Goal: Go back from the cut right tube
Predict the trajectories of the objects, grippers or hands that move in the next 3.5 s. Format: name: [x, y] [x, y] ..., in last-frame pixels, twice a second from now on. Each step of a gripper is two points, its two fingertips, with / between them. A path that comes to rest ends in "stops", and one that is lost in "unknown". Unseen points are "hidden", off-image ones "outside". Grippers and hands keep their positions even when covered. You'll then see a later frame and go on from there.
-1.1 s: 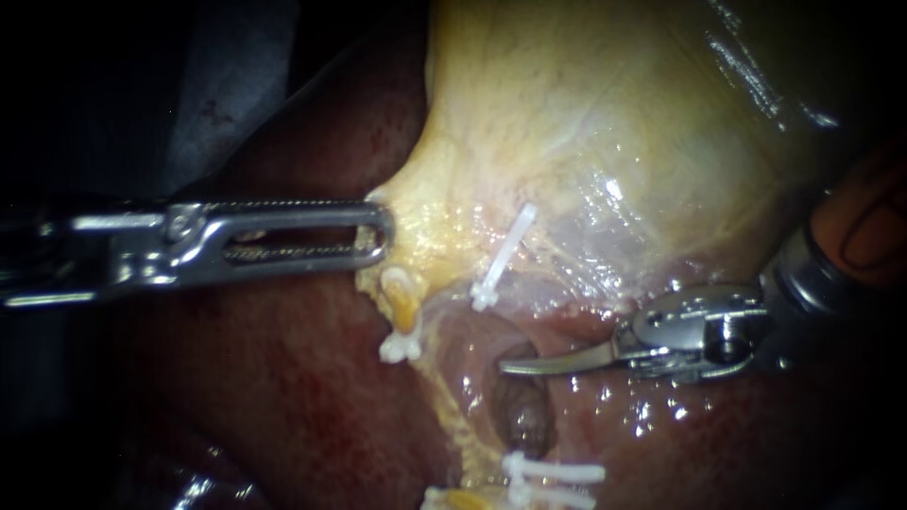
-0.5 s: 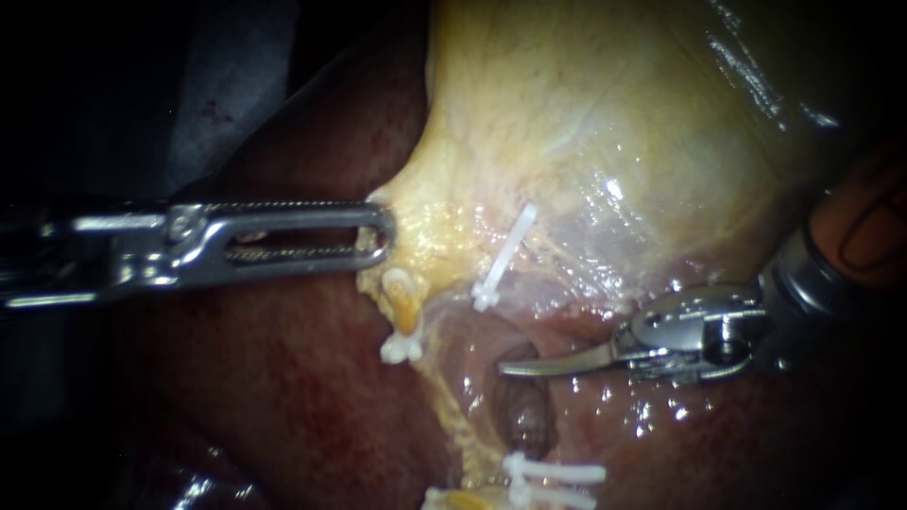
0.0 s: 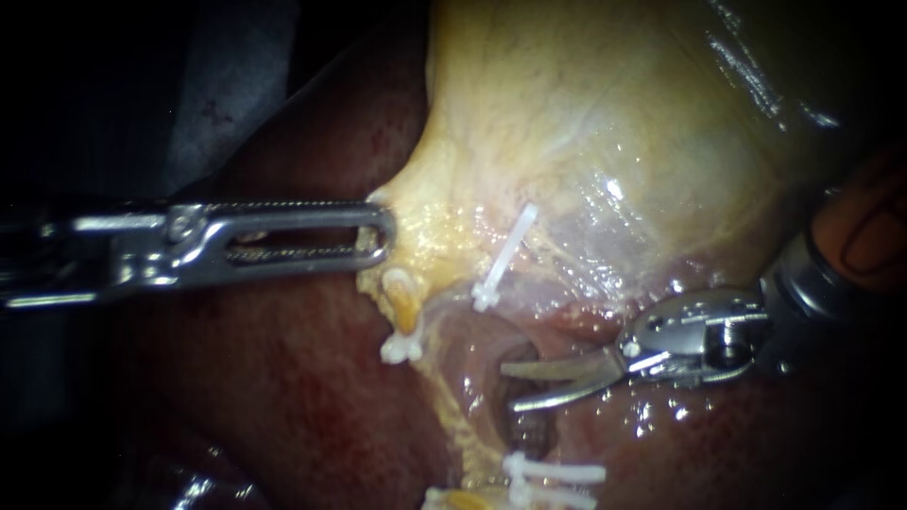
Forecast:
yellow gallbladder with clipped tubes: [602, 149] [602, 149] [602, 149] [602, 149] [604, 149] [611, 151] [622, 156] [626, 159]
left gripper: [393, 238]/[388, 227] [393, 238]/[388, 227] [393, 236]/[388, 224] [393, 236]/[389, 225] [398, 238]/[394, 227] [414, 248]/[410, 237] [456, 273]/[452, 262] [479, 280]/[475, 271]
right gripper (curved scissors): [502, 368]/[510, 407] [516, 366]/[529, 408] [570, 328]/[588, 391] [607, 278]/[634, 361] [637, 242]/[671, 335] [658, 232]/[693, 326] stops

